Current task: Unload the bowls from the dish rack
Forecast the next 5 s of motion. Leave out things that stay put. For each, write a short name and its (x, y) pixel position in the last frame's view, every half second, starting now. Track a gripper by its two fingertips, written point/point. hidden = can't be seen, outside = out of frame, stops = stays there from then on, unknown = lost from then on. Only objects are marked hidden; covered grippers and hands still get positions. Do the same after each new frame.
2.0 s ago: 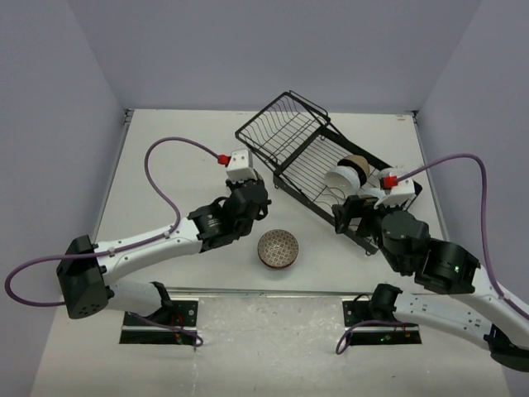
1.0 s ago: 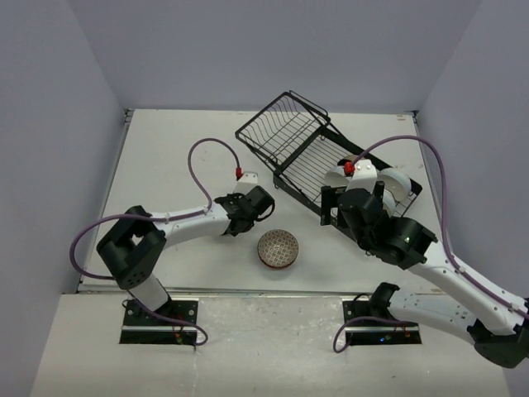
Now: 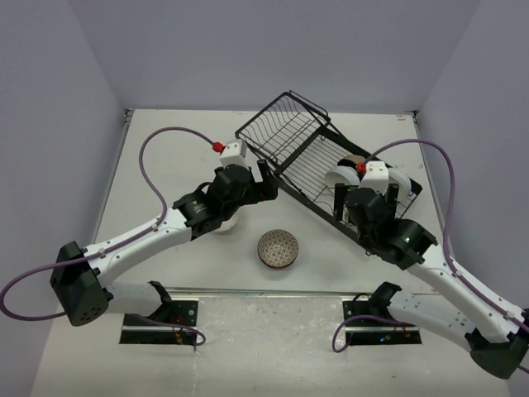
white bowl: (342, 180) (342, 180) (342, 180) (342, 180) (342, 180) (340, 173) (337, 174) (317, 166) (303, 187) (298, 191) (285, 191)
robot's left gripper: (248, 185)/(276, 182) (188, 189)/(220, 182) (158, 209)/(192, 204) (154, 210)/(188, 205) (155, 209)/(190, 205) (156, 209)/(190, 205) (155, 209)/(190, 204) (175, 202)/(208, 200) (256, 178)/(288, 186) (277, 190)/(279, 191) (264, 185)/(264, 185)
robot's right gripper: (342, 200)/(377, 200) (340, 187)/(362, 174) (341, 182)/(351, 171) (347, 171)/(350, 168) (351, 171)/(353, 169) (352, 162)/(354, 161) (350, 165)/(351, 164) (343, 160)/(344, 160) (320, 187)/(321, 187) (318, 191)/(319, 191) (304, 189)/(331, 188)

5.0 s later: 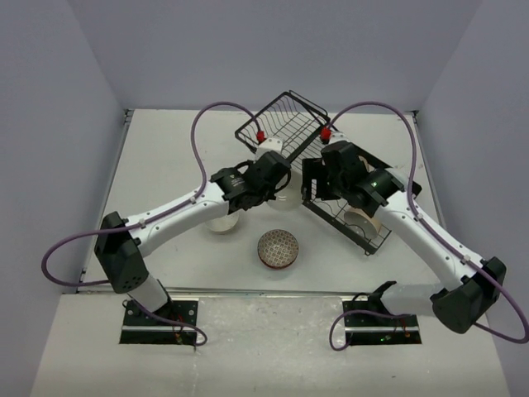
white bowl: (286, 191) (172, 180) (168, 222) (165, 221) (163, 220) hidden hidden (163, 220) stops
robot's left gripper: (264, 185)/(264, 185) (154, 192)/(154, 192) (156, 239)/(156, 239) (151, 245)/(167, 221) (159, 201)/(177, 180) (237, 202)/(261, 192) (288, 210)/(311, 202) (338, 222)/(357, 207) (352, 222)/(365, 207) (360, 216)/(368, 206) (369, 213)/(369, 212)
robot's right gripper: (304, 189)/(331, 187) (322, 193)/(354, 191) (329, 203)/(361, 200) (333, 203)/(365, 199) (354, 198)/(388, 201) (347, 207)/(381, 205) (396, 194)/(429, 207) (412, 203)/(442, 214) (408, 209)/(439, 216) (406, 209)/(438, 216) (403, 210)/(435, 216)

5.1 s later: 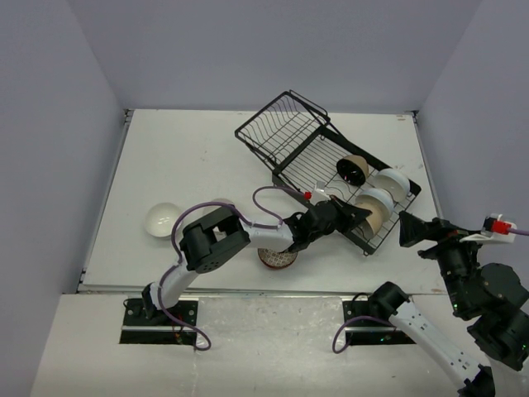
tan bowl with cream interior: (366, 218) (367, 217) (368, 216) (366, 215) (361, 211) (348, 194) (291, 174) (222, 190) (209, 197) (217, 208) (219, 212)
robot's left gripper: (369, 212)/(369, 212) (371, 210)/(371, 210) (370, 211)/(370, 211) (371, 210)/(371, 210) (368, 206)/(368, 206) (360, 193)/(360, 193) (302, 174)/(303, 174) (239, 195)/(240, 195) (226, 199)/(227, 199) (233, 208)/(234, 208) (234, 211)/(234, 211)
robot's right gripper: (403, 210)/(435, 216) (402, 211)/(434, 216) (402, 211)/(434, 216) (402, 211)/(434, 216) (402, 211)/(434, 216) (404, 209)/(437, 216) (403, 208)/(437, 216) (398, 206)/(431, 213) (390, 205)/(423, 211) (387, 205)/(420, 211) (385, 205)/(418, 210)

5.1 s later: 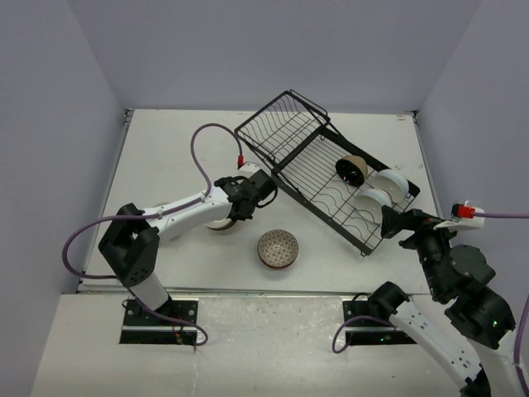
brown bowl with black interior: (351, 170) (351, 170) (351, 170) (351, 170) (351, 170) (351, 170) (351, 170) (352, 169) (354, 166) (357, 161) (352, 156)
robot's left gripper: (233, 211)/(234, 211) (234, 213)/(235, 213) (235, 215)/(235, 215) (227, 211)/(241, 215) (221, 195)/(254, 201) (218, 189)/(248, 187) (191, 200)/(223, 202) (175, 209)/(209, 210) stops
robot's right gripper: (385, 205)/(418, 210) (382, 205)/(414, 209) (381, 205)/(413, 210) (380, 206)/(412, 210) (363, 202)/(395, 203) (342, 189)/(377, 189) (349, 166)/(370, 152) (355, 159)/(363, 151) (363, 160)/(365, 159) (366, 155)/(367, 154) (368, 145)/(369, 144)

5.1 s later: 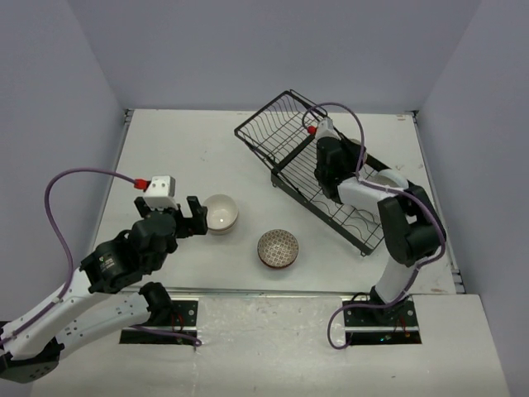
brown bowl with black interior: (351, 155) (318, 162) (304, 183) (305, 193) (298, 202) (264, 201) (221, 196) (220, 202) (219, 208) stops
robot's left gripper: (172, 207)/(206, 208) (216, 193)/(248, 197) (270, 186)/(297, 195) (288, 189)/(289, 189) (284, 191)/(284, 192) (238, 185)/(238, 185) (200, 197)/(200, 197) (204, 204)/(204, 204) (202, 213)/(202, 213) (199, 214)/(207, 213) (188, 214)/(214, 211)
robot's right gripper: (363, 146)/(365, 146) (337, 160)/(339, 160) (317, 185)/(319, 185) (321, 196)/(323, 196) (314, 194)/(324, 194) (307, 190)/(334, 191) (315, 194)/(344, 195) (323, 197)/(354, 197) stops

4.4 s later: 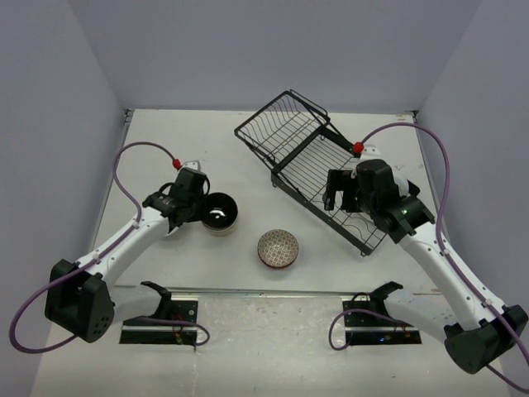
white bowl: hidden hidden hidden hidden hidden (374, 203) (374, 203) (374, 201) hidden (359, 209) (363, 209)
robot's left gripper: (201, 214)/(203, 213) (195, 214)/(210, 212) (177, 197)/(208, 193) (159, 204)/(191, 200) (168, 201)/(199, 200) stops
robot's right gripper: (325, 197)/(356, 196) (325, 197)/(356, 196) (337, 194)/(369, 193) (363, 201)/(392, 192) (378, 196)/(391, 190) (384, 196)/(388, 194) (387, 197)/(389, 196) (386, 198)/(388, 198) (390, 186)/(390, 186) (377, 192)/(380, 193) (378, 203)/(391, 210)

